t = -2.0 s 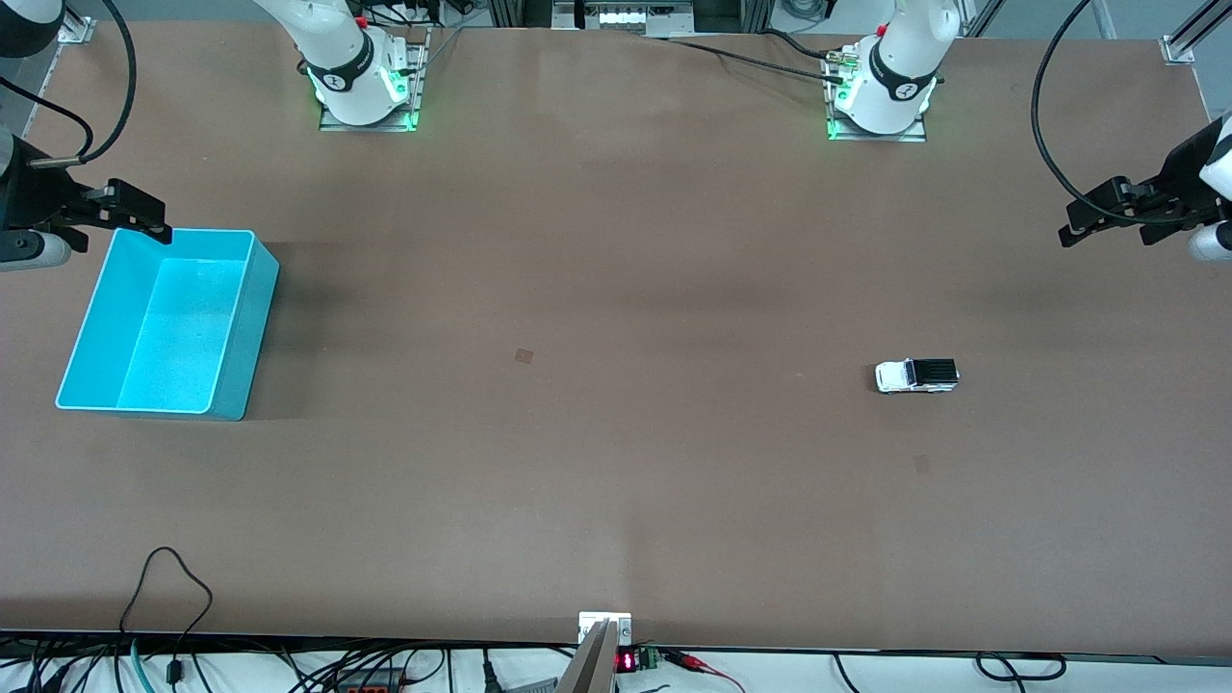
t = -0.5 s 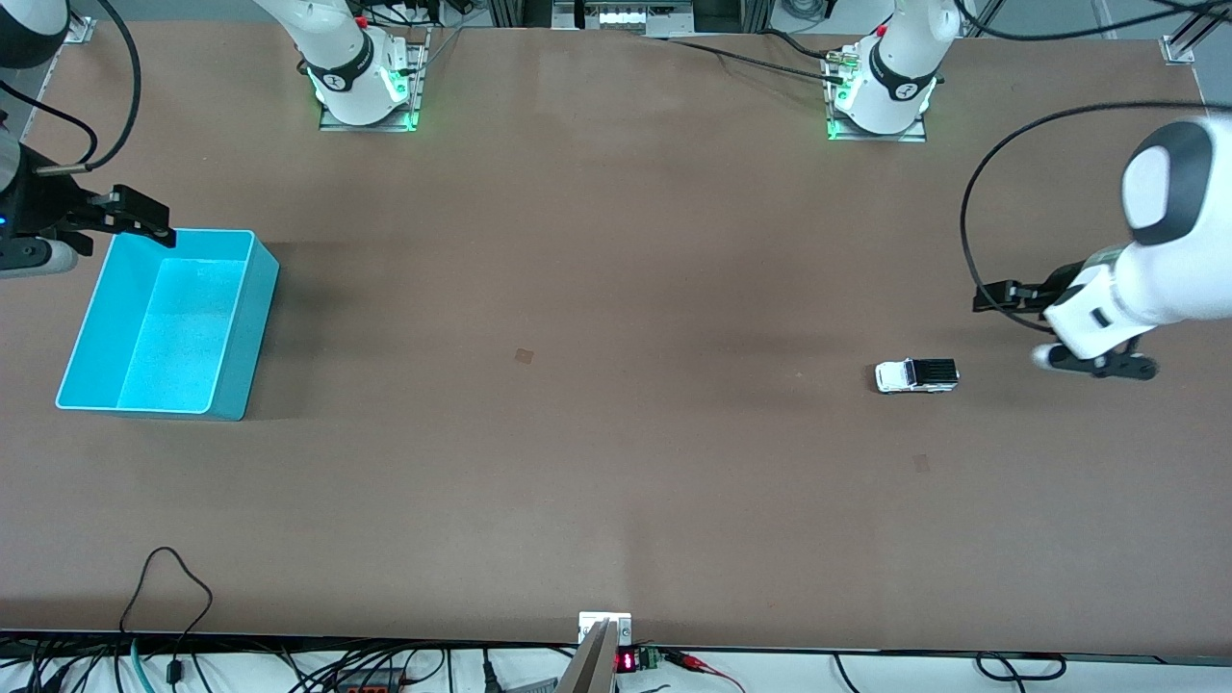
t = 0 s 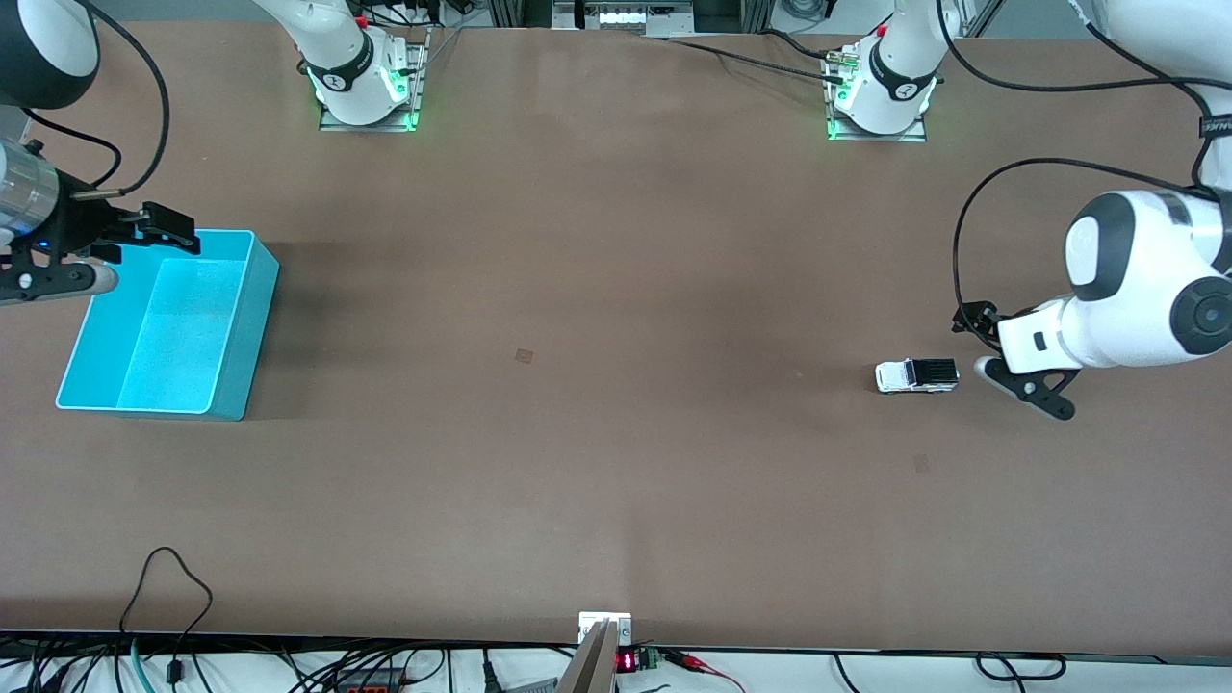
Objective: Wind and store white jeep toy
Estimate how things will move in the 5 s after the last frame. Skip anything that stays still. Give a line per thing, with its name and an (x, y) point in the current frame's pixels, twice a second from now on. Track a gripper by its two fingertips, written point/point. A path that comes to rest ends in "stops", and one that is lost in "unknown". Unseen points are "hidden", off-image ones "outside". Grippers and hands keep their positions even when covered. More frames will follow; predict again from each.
robot's left gripper: (958, 326)/(1007, 356) (948, 331)/(977, 378) (939, 354)/(954, 406) (932, 348)/(940, 399) (927, 348)/(935, 397) (924, 340)/(931, 389) (926, 339)/(934, 387) (925, 346)/(932, 392) (923, 351)/(929, 390) stops
robot's right gripper: (123, 256)/(194, 248) (140, 260)/(208, 251) (141, 258)/(209, 249) (148, 259)/(216, 249) stops

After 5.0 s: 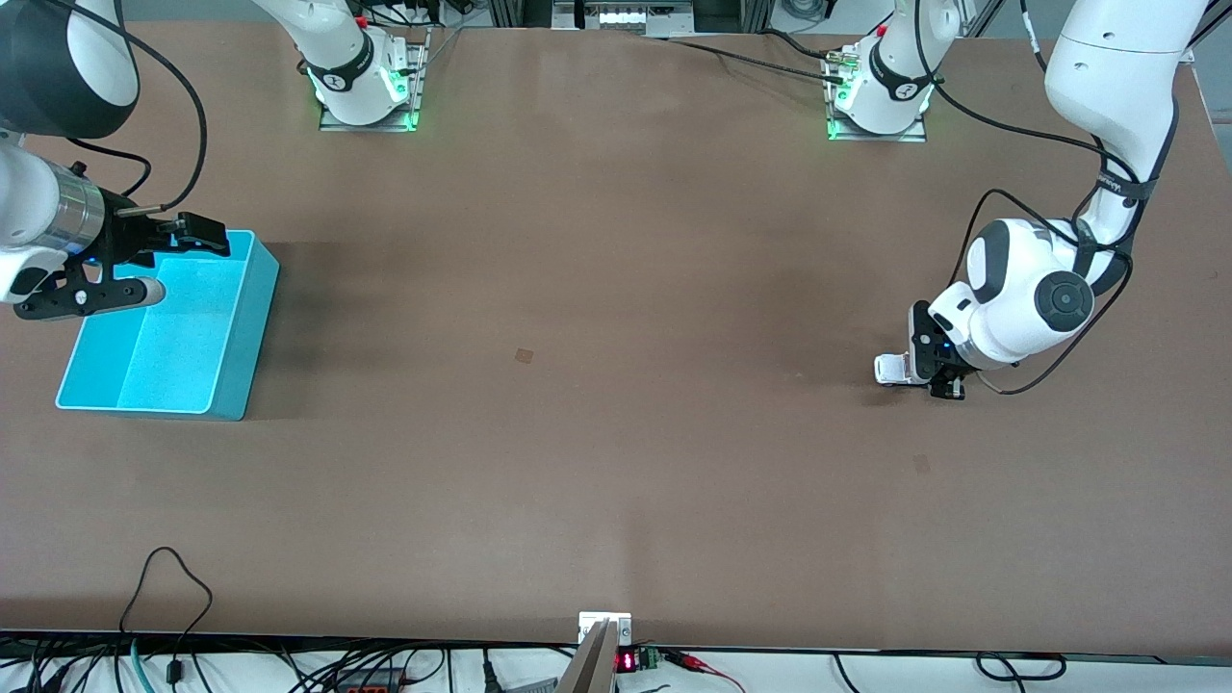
white toy jeep: (916, 368) (916, 365) (916, 364) (919, 363) (923, 363) (928, 362) (943, 362) (957, 360) (979, 358) (1000, 356) (1013, 356)
robot's left gripper: (923, 357)/(925, 383) (922, 352)/(925, 378) (921, 350)/(925, 376) (921, 350)/(925, 376) (921, 350)/(925, 376) (928, 349)/(932, 376) (949, 348)/(953, 374) (963, 347)/(967, 373) (986, 345)/(989, 371) (1008, 344)/(1012, 370) (1021, 344)/(1025, 370)

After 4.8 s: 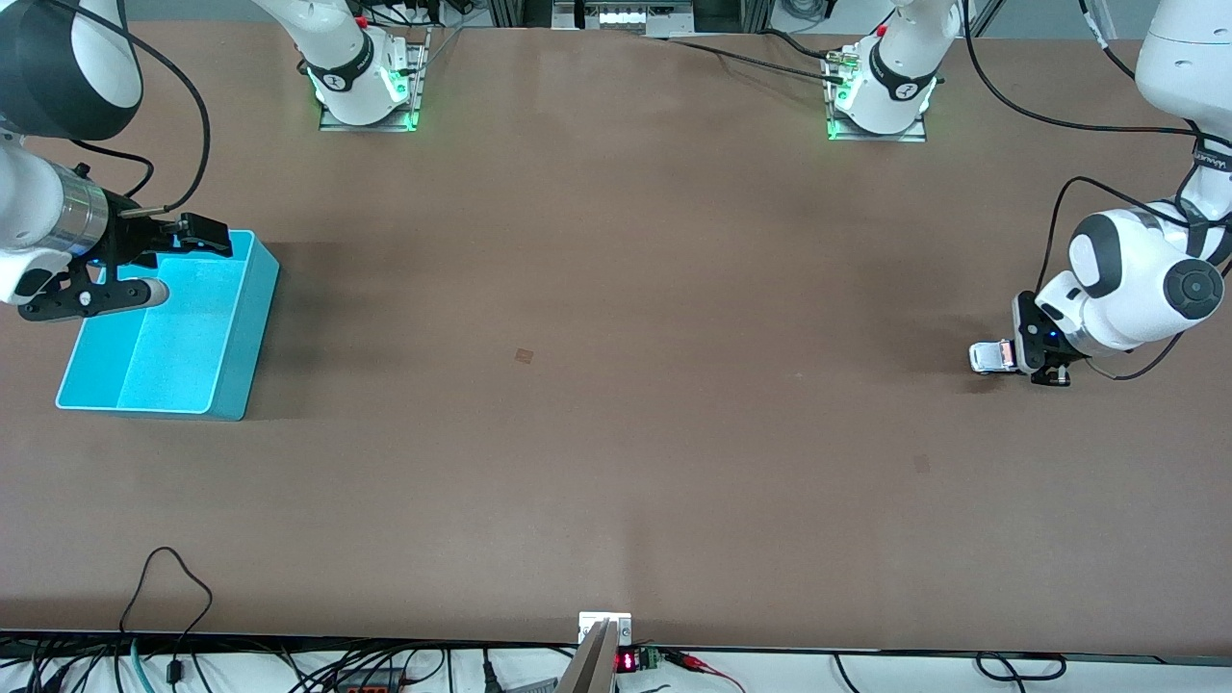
white toy jeep: (1011, 356) (1016, 356) (977, 354) (917, 352) (815, 350) (700, 347) (586, 344) (486, 340) (414, 337) (390, 337) (384, 337)
robot's left gripper: (1017, 344)/(1021, 370) (1024, 344)/(1027, 369) (1019, 317)/(1019, 366) (1019, 306)/(1015, 359) (998, 315)/(996, 368) (966, 319)/(979, 374) (956, 333)/(993, 383) (971, 358)/(1027, 397) (1013, 364)/(1077, 390) (1039, 343)/(1106, 354) (1058, 315)/(1130, 323)
robot's right gripper: (158, 261)/(226, 250) (159, 258)/(227, 247) (160, 256)/(227, 245) (160, 256)/(227, 245) (160, 256)/(227, 245) (160, 256)/(227, 245) (161, 254)/(228, 243) (161, 253)/(227, 241) (178, 259)/(239, 248) (203, 237)/(261, 221) (237, 259)/(284, 223)

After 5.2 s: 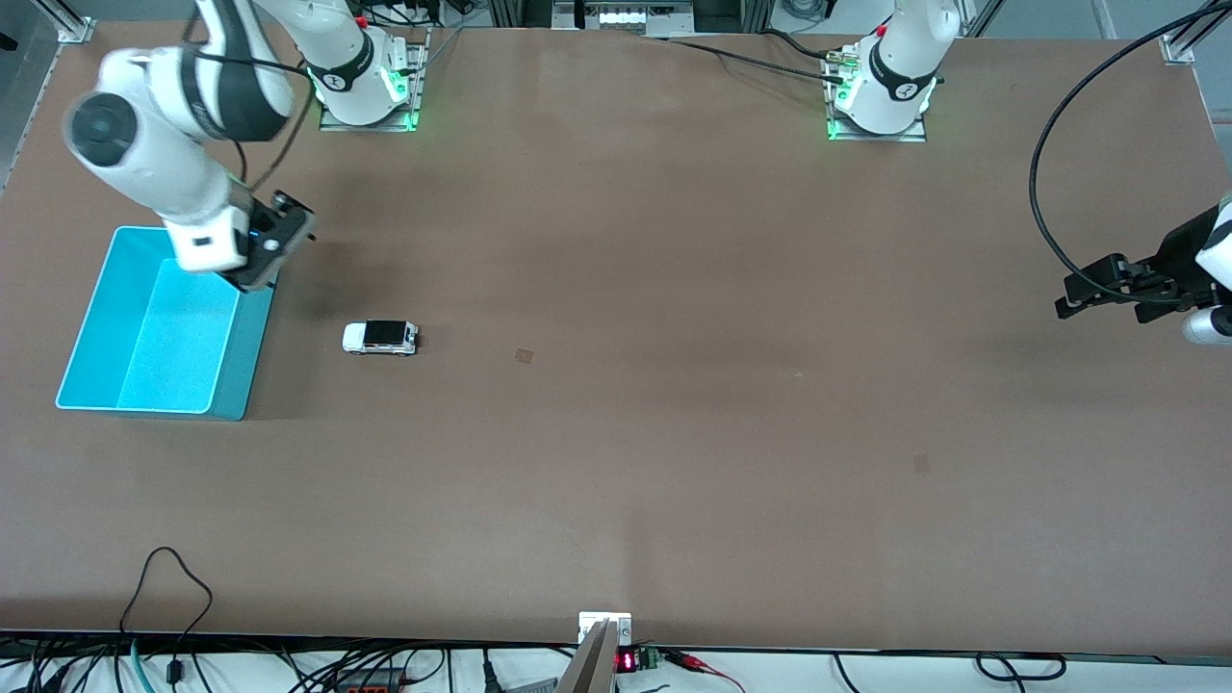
white toy jeep: (381, 337) (381, 337) (381, 337) (381, 337) (381, 337) (377, 340) (332, 349) (239, 349) (193, 327) (194, 313) (200, 312)
robot's left gripper: (1061, 310)/(1134, 315) (1067, 277)/(1139, 278) (1064, 275)/(1135, 275) (1060, 275)/(1132, 274) stops
robot's right gripper: (271, 283)/(307, 239) (338, 318)/(360, 271) (356, 342)/(370, 295) (366, 354)/(378, 308) (380, 355)/(390, 311) (384, 349)/(391, 324) (333, 366)/(352, 344) (214, 359)/(243, 343) (162, 336)/(194, 328) (186, 315)/(214, 314) (185, 314)/(212, 315)

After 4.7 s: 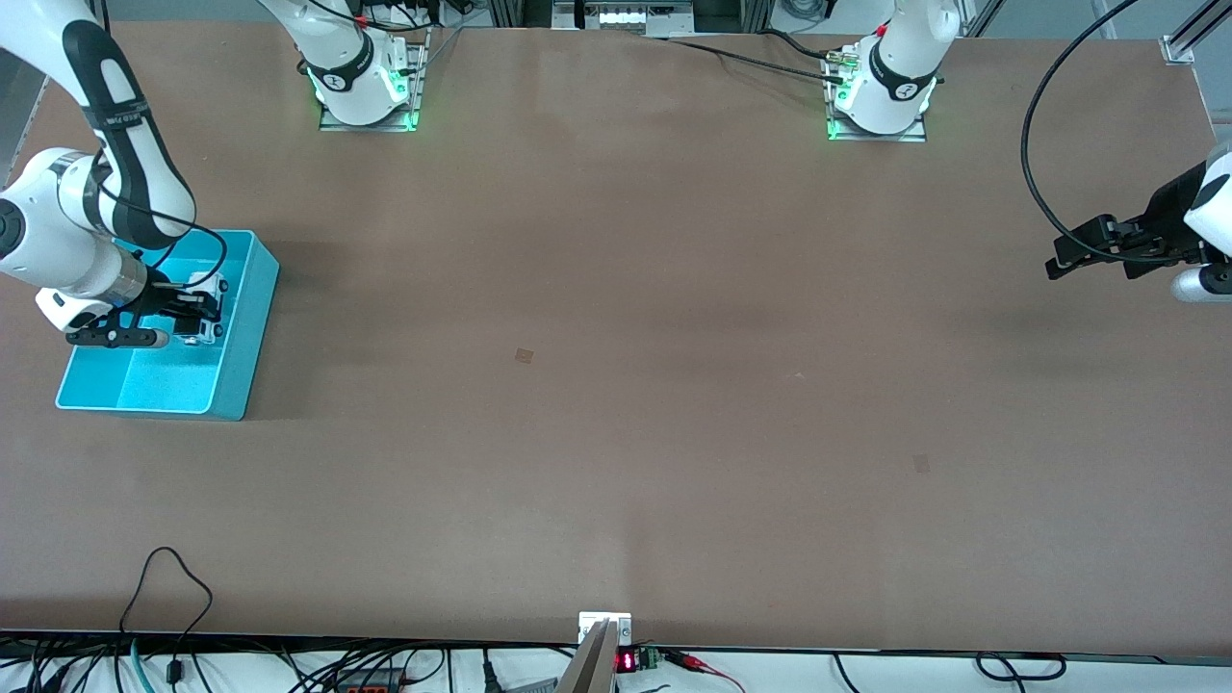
robot's right gripper: (187, 315)/(214, 316) (185, 314)/(211, 315) (184, 315)/(211, 317) (180, 316)/(209, 318) (146, 324)/(199, 325) (86, 321)/(149, 318) (32, 314)/(110, 307) (55, 292)/(133, 284) (79, 276)/(157, 267) (86, 272)/(165, 263) (86, 260)/(165, 253)

